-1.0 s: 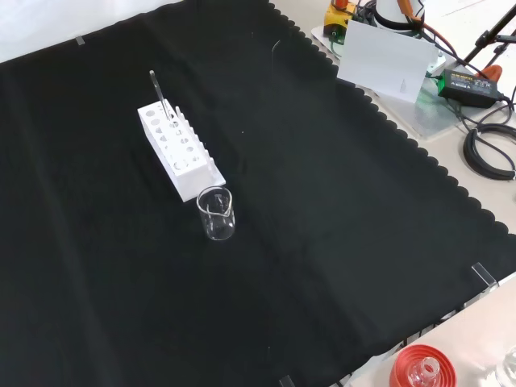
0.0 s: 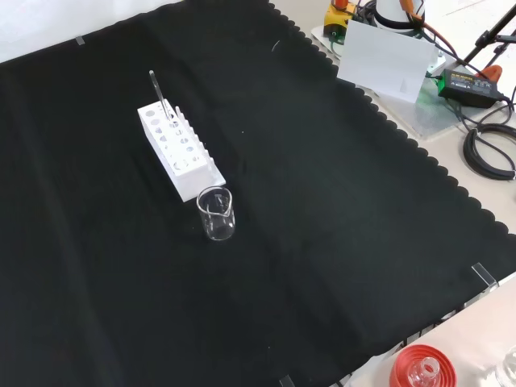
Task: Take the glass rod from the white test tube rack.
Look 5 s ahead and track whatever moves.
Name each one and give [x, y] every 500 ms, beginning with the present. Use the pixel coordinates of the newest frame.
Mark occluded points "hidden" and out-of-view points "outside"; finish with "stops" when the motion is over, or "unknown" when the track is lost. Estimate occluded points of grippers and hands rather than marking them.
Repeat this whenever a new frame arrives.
robot's hand: outside outside outside outside outside outside outside outside outside [142, 13] [137, 20]

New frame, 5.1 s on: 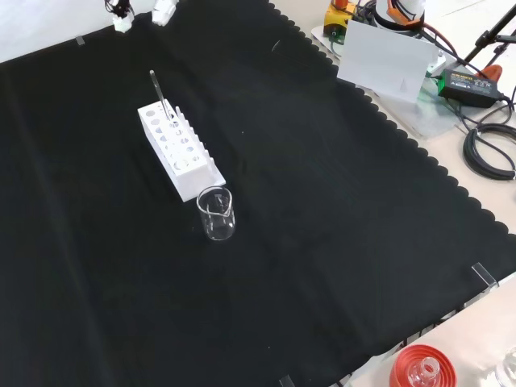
clear glass rod: [167, 111] [167, 111] [167, 111] [167, 111] [167, 111] [167, 111] [167, 111] [168, 111] [167, 107] [166, 96] [169, 80]
robot's hand: [137, 24] [138, 45] [139, 69] [151, 77] [154, 83] [153, 86] [153, 83] [155, 80] [156, 76] [156, 55] [160, 36]

